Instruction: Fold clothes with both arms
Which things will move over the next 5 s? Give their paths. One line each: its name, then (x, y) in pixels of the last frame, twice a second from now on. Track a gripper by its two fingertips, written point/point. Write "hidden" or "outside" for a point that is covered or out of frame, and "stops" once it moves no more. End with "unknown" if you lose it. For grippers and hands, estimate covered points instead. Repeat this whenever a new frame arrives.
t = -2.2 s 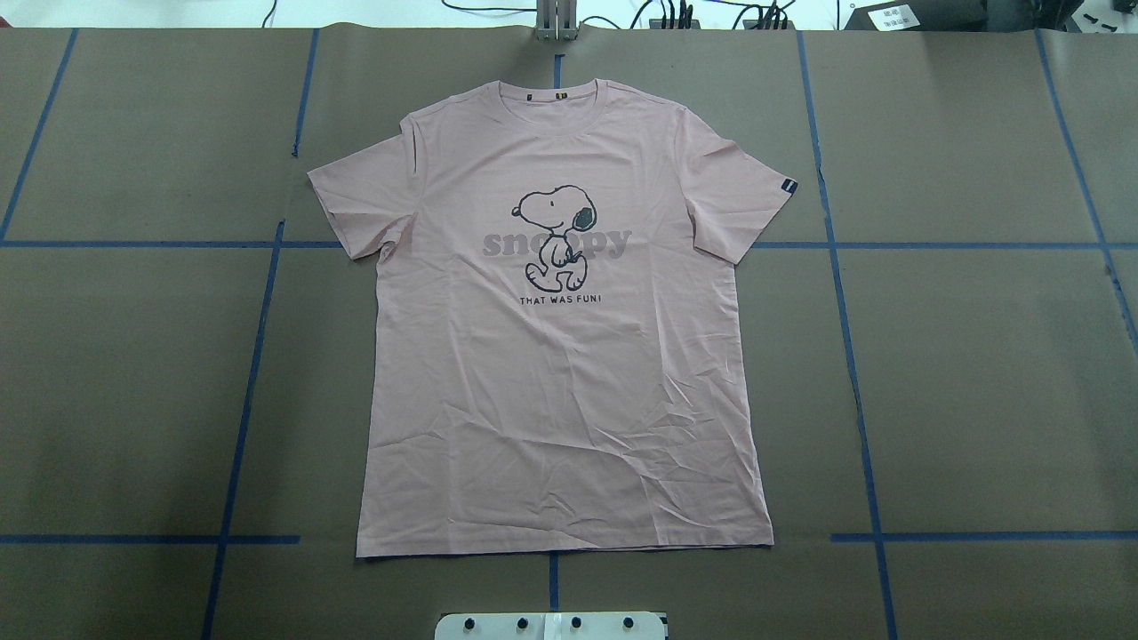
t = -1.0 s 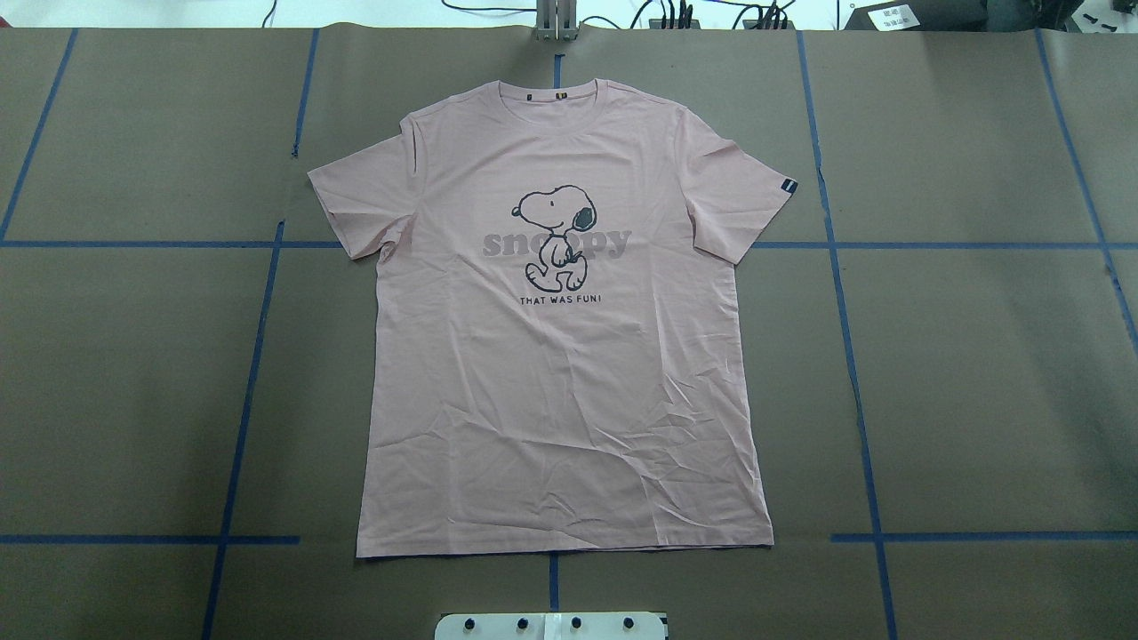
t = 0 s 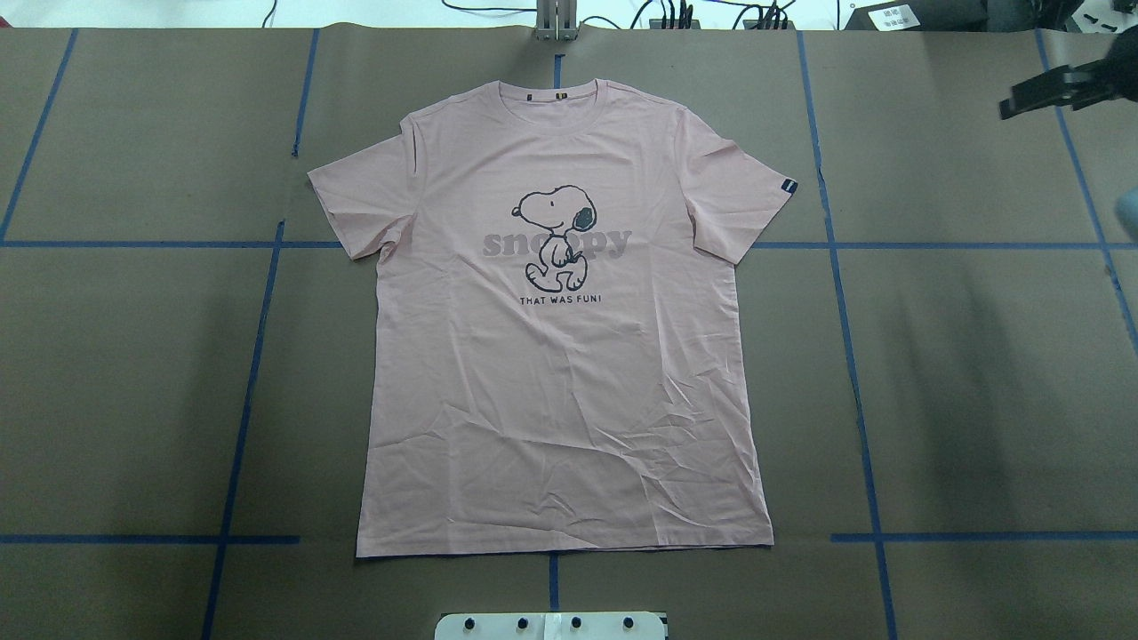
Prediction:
robot's left gripper: outside outside outside outside outside outside outside outside outside outside (81, 99)/(136, 125)
robot's right gripper: (998, 111)/(1064, 103) (830, 124)/(881, 124) (773, 160)/(815, 162) (761, 178)/(799, 181) (770, 181)/(804, 183) (778, 183)/(798, 184) (772, 169)/(773, 169) (698, 157)/(699, 157) (656, 161)/(668, 162) (630, 136)/(691, 137) (766, 94)/(832, 82)

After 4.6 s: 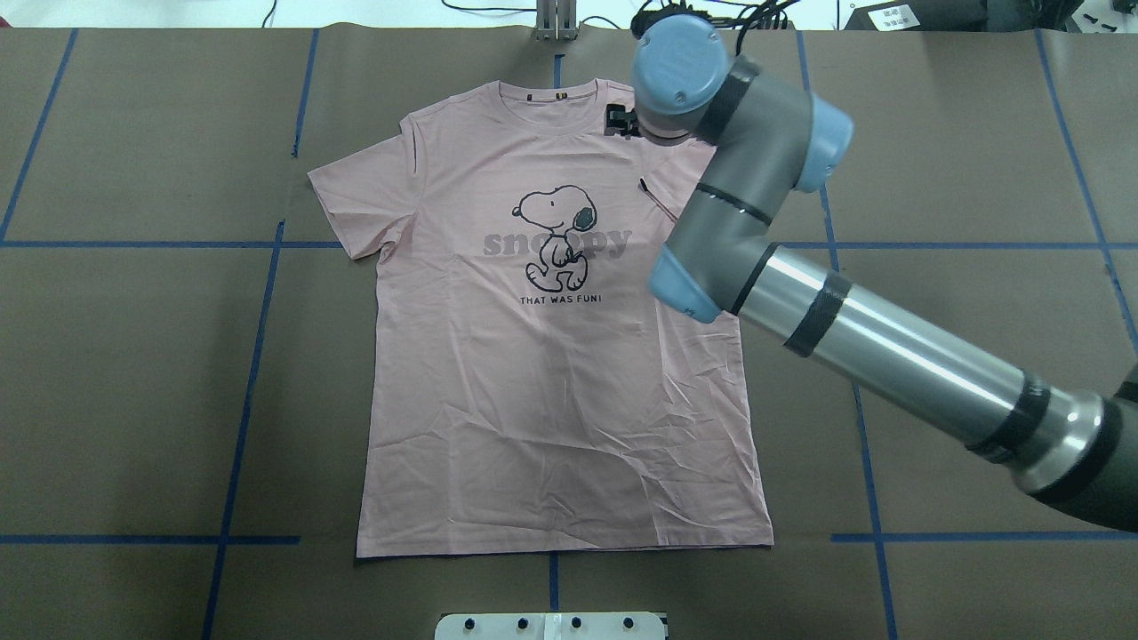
robot's left gripper: outside/(4, 126) (137, 110)/(192, 130) (276, 163)/(318, 166) (300, 180)/(336, 182) (306, 180)/(336, 182) (305, 177)/(334, 178) (318, 176)/(323, 177) (328, 168)/(329, 168) (375, 161)/(375, 161) (436, 160)/(437, 160) (453, 157)/(453, 157)
robot's right gripper: (653, 124)/(719, 122) (811, 90)/(876, 75) (879, 92)/(942, 72) (884, 94)/(947, 74) (887, 98)/(950, 78) stops

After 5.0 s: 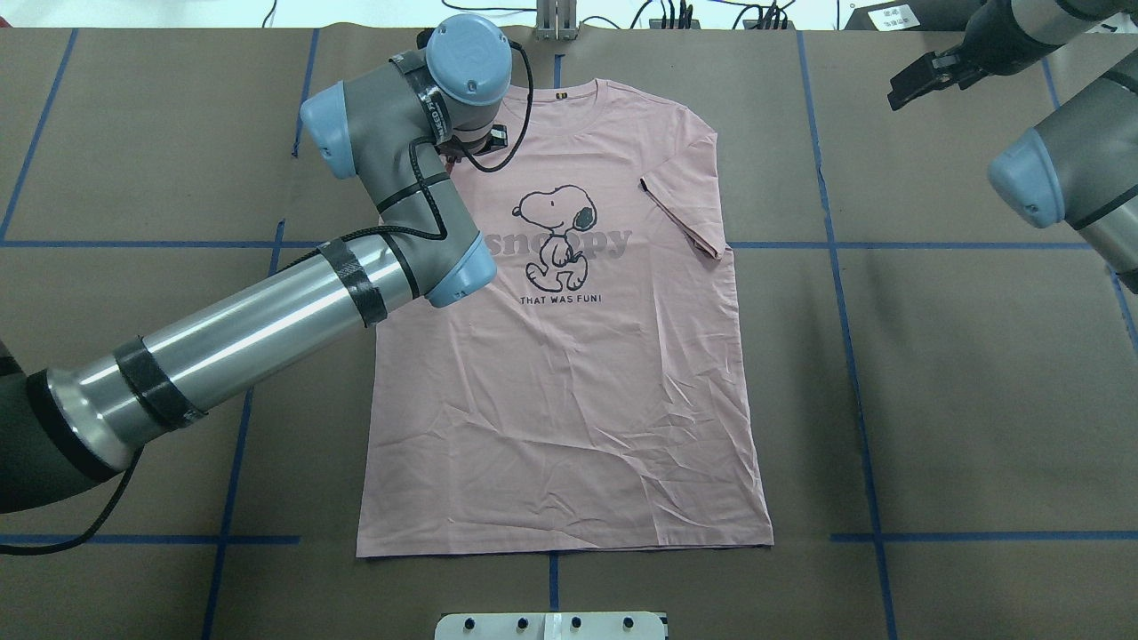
robot's left gripper: (454, 157)/(455, 157) (445, 161)/(491, 165) (392, 226)/(460, 235) (361, 361)/(432, 364) (352, 496)/(415, 491) (356, 531)/(402, 527) (362, 536)/(397, 533) (357, 537)/(392, 533) (350, 539)/(383, 536) (370, 548)/(371, 548) (376, 552)/(377, 552)
robot's right gripper: (892, 103)/(956, 84) (866, 113)/(930, 100) (790, 222)/(857, 217) (758, 395)/(830, 392) (738, 470)/(811, 471) (737, 471)/(810, 472) (737, 470)/(810, 472) (737, 470)/(810, 472) (737, 470)/(810, 472) (737, 471)/(810, 472) (727, 493)/(800, 494)

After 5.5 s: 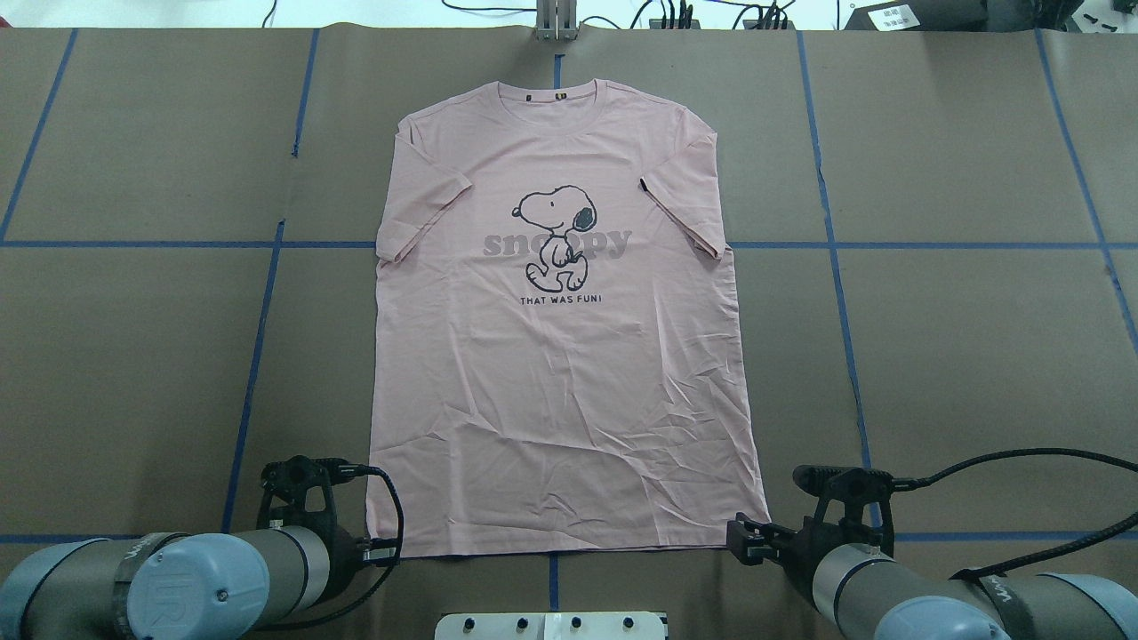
pink Snoopy T-shirt: (560, 322) (560, 322) (560, 322) (560, 322) (560, 322) (560, 322) (560, 322) (557, 330) (550, 368) (544, 412) (547, 372)
robot's left gripper: (376, 546)/(377, 546) (376, 533)/(377, 533) (375, 526)/(376, 526) (374, 521)/(375, 521) (373, 520)/(374, 520) (372, 519)/(373, 519) (372, 519)/(373, 519) (368, 519)/(370, 519) (305, 536)/(306, 536) (270, 521)/(271, 521) (327, 374)/(328, 374)
robot's right gripper: (737, 520)/(803, 523) (754, 523)/(799, 526) (748, 525)/(790, 528) (745, 526)/(787, 528) (747, 527)/(783, 530) (749, 528)/(779, 531) (755, 528)/(759, 528) (753, 523)/(755, 523) (788, 531)/(789, 531) (819, 533)/(821, 533) (774, 411)/(776, 411)

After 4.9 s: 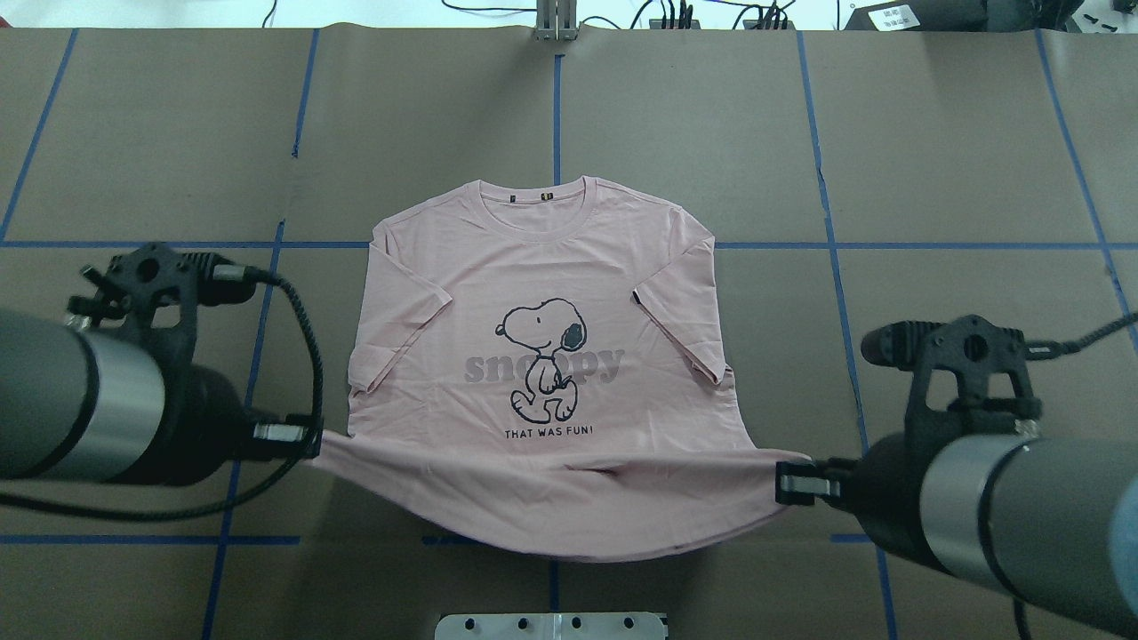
pink Snoopy T-shirt: (548, 377) (546, 350) (544, 323) (541, 300) (541, 295) (541, 295) (541, 295) (541, 295) (532, 293) (506, 288) (478, 278)
robot's left gripper: (319, 406)/(320, 406) (344, 263)/(345, 263) (363, 207)/(364, 208) (366, 168)/(367, 169) (345, 159)/(374, 165) (307, 196)/(368, 210) (314, 330)/(368, 336) (344, 385)/(377, 387) (363, 391)/(374, 391) (346, 380)/(347, 380) (270, 233)/(271, 233)
robot's right gripper: (786, 442)/(788, 442) (715, 304)/(717, 304) (701, 238)/(702, 238) (692, 171)/(694, 171) (706, 150)/(742, 151) (690, 148)/(752, 147) stops

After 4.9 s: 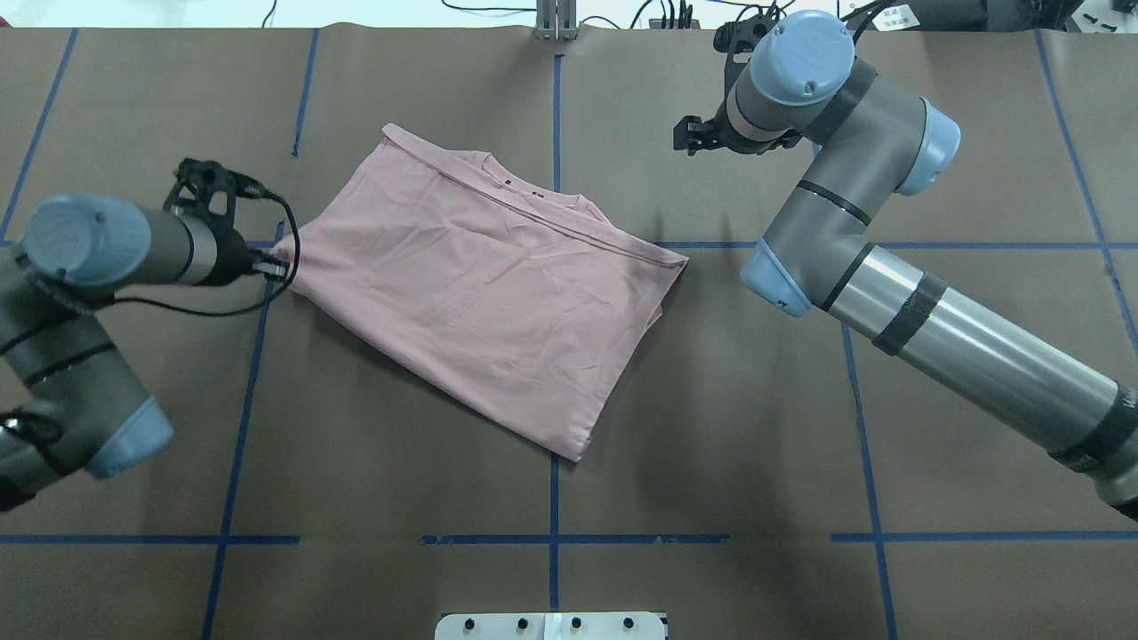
pink Snoopy T-shirt: (485, 284) (442, 249) (402, 217) (402, 217) (402, 217) (402, 217) (402, 217) (402, 217) (411, 223) (425, 232) (437, 240)
robot's left gripper: (279, 266)/(280, 266) (278, 104)/(279, 104) (262, 58)/(279, 64) (208, 42)/(266, 68) (215, 47)/(273, 72) (222, 58)/(280, 81) (220, 62)/(278, 85) (219, 63)/(277, 86) (219, 62)/(277, 86) (219, 64)/(276, 87) (226, 70)/(283, 92)
robot's right gripper: (692, 150)/(755, 149) (692, 150)/(755, 149) (676, 146)/(739, 148) (576, 169)/(635, 183) (489, 219)/(540, 235) (476, 258)/(516, 270) (482, 277)/(517, 287) (484, 289)/(519, 298) (497, 295)/(508, 298) (507, 297)/(510, 298) (566, 338)/(569, 338)

